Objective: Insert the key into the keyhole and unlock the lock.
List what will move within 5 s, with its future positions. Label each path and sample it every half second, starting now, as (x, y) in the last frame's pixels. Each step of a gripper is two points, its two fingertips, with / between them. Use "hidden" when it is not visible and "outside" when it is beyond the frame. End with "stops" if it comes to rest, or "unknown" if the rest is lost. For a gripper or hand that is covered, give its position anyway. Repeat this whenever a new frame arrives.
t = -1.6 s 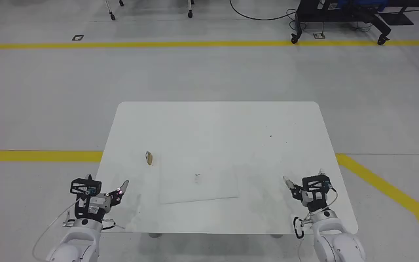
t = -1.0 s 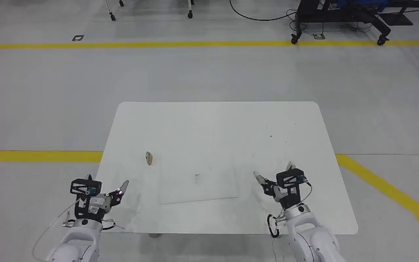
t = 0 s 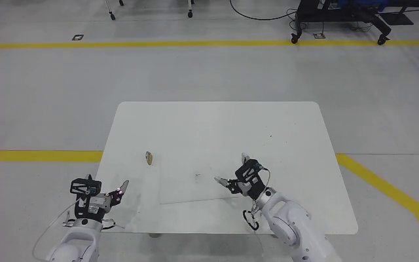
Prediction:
small silver key: (198, 175) hidden hidden (202, 159) (221, 157) (229, 158) (217, 159) (210, 157) (204, 163) (192, 176) (187, 180)
robot's left gripper: (89, 177)/(131, 183) (89, 177)/(131, 183) (89, 177)/(131, 183) (89, 177)/(131, 183) (92, 176)/(129, 181) (89, 177)/(131, 183) (89, 177)/(131, 183) (147, 190)/(163, 190) (158, 195)/(148, 170) (179, 186)/(170, 163) (181, 183)/(181, 173)
robot's right gripper: (215, 180)/(244, 156) (196, 182)/(211, 163) (191, 178)/(196, 171) (196, 166)/(196, 166) (219, 154)/(220, 154) (229, 154)/(229, 154) (216, 157)/(216, 157) (211, 151)/(211, 151) (199, 157)/(199, 157) (191, 167)/(191, 167) (186, 176)/(186, 176)

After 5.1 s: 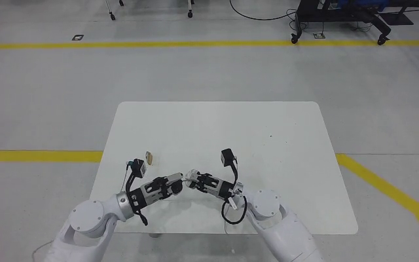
small silver key: (187, 180) (184, 181) (183, 181) (182, 182) (182, 182) (182, 183) (183, 184) (183, 181) (186, 174) (192, 166) (192, 166)
robot's left gripper: (181, 183)/(182, 174) (180, 183)/(180, 174) (179, 180)/(179, 176) (179, 180)/(179, 179) (179, 180)/(179, 180) (178, 181)/(178, 181) (178, 182)/(178, 182) (175, 181)/(175, 176) (153, 182)/(146, 160) (101, 161)/(107, 146) (133, 161)/(156, 158)
robot's right gripper: (186, 175)/(186, 175) (184, 176)/(184, 176) (182, 177)/(182, 178) (181, 177)/(181, 178) (182, 174)/(184, 180) (182, 180)/(184, 183) (183, 184)/(183, 185) (182, 185)/(182, 185) (191, 170)/(191, 170) (194, 167)/(194, 167) (194, 167)/(194, 167)

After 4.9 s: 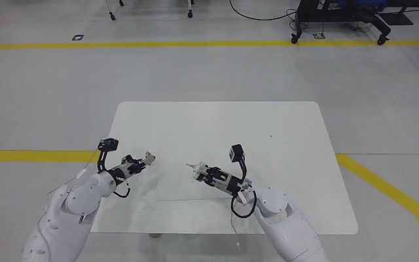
small silver key: (192, 166) (192, 166) (192, 166) (192, 166) (192, 166) (194, 163) (195, 155) (186, 159) (182, 163) stops
brass padlock: (149, 158) (149, 158) (149, 159) (148, 153) (147, 144) (161, 159) (172, 169) (178, 172) (177, 172) (175, 169) (172, 168)
robot's left gripper: (132, 161)/(155, 158) (136, 161)/(155, 159) (142, 157)/(153, 156) (143, 158)/(143, 157) (140, 144)/(140, 144) (154, 156)/(153, 156) (166, 169)/(166, 168) (174, 169)/(174, 169) (176, 168)/(176, 168) (174, 164)/(174, 163) (176, 161)/(176, 161)
robot's right gripper: (194, 167)/(194, 167) (194, 167)/(194, 167) (194, 167)/(194, 167) (194, 167)/(194, 167) (194, 167)/(194, 167) (194, 167)/(194, 167) (194, 157)/(194, 157) (186, 162)/(186, 162) (183, 166)/(183, 166) (185, 163)/(185, 163) (181, 162)/(181, 162)

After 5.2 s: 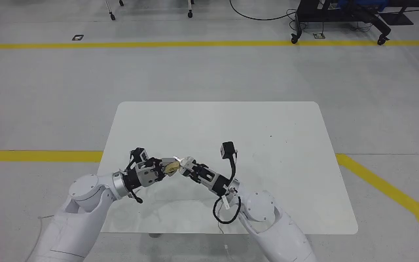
small silver key: (179, 160) (191, 153) (202, 147) (206, 143) (208, 151) (206, 152) stops
brass padlock: (171, 167) (168, 158) (166, 150) (174, 144) (182, 136) (190, 138) (192, 138) (192, 139) stops
robot's left gripper: (177, 161)/(177, 161) (169, 151)/(169, 150) (169, 146)/(169, 146) (172, 135)/(172, 135) (180, 131)/(180, 130) (191, 132)/(191, 132) (190, 132)/(190, 132) (190, 132)/(190, 132) (192, 135)/(192, 135) stops
robot's right gripper: (181, 162)/(181, 162) (198, 150)/(198, 150) (202, 150)/(202, 150) (217, 139)/(217, 139) (208, 153)/(208, 153) (206, 153)/(206, 153) (206, 153)/(206, 153) (200, 154)/(200, 154) stops

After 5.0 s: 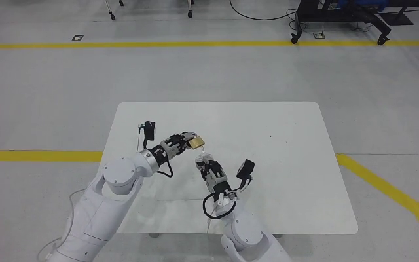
small silver key: (204, 153) (201, 157) (198, 161) (196, 164) (197, 162) (198, 162) (198, 161) (199, 160) (198, 163) (197, 165) (197, 169)
brass padlock: (195, 141) (194, 144) (194, 147) (193, 150) (194, 150) (194, 150) (195, 152) (196, 153) (195, 155) (194, 156) (194, 161)
robot's left gripper: (193, 135)/(193, 134) (193, 136)/(193, 136) (194, 142)/(194, 142) (194, 144)/(194, 144) (194, 144)/(194, 144) (194, 144)/(195, 144) (196, 145)/(196, 145) (196, 148)/(197, 148) (190, 138)/(190, 138) (192, 147)/(192, 147) (194, 154)/(194, 154)
robot's right gripper: (202, 153)/(202, 153) (197, 155)/(197, 155) (190, 163)/(190, 163) (195, 166)/(195, 166) (194, 164)/(194, 165) (196, 163)/(196, 163) (197, 162)/(196, 162) (199, 160)/(199, 160) (205, 151)/(196, 175) (204, 149)/(200, 177) (201, 151)/(198, 177)

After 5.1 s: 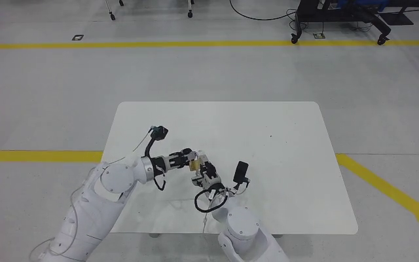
small silver key: (197, 170) (194, 163) (194, 162) (193, 162) (194, 162) (196, 164) (198, 165) (199, 168) (202, 164) (206, 169) (209, 170)
brass padlock: (194, 162) (190, 155) (189, 153) (189, 153) (189, 154) (191, 155) (192, 157) (193, 159) (196, 157) (201, 162) (202, 164)
robot's left gripper: (195, 155)/(195, 155) (190, 150)/(190, 150) (189, 149)/(190, 149) (190, 149)/(190, 149) (189, 146)/(189, 146) (192, 149)/(192, 149) (192, 150)/(192, 150) (191, 150)/(191, 150) (194, 148)/(194, 148) (197, 157)/(197, 157) (198, 163)/(199, 163)
robot's right gripper: (201, 151)/(198, 177) (200, 151)/(198, 176) (194, 160)/(193, 168) (195, 159)/(195, 162) (195, 161)/(195, 161) (195, 161)/(194, 161) (198, 163)/(198, 163) (207, 161)/(198, 169) (207, 160)/(193, 181) (218, 153)/(199, 167) (213, 156)/(200, 167)

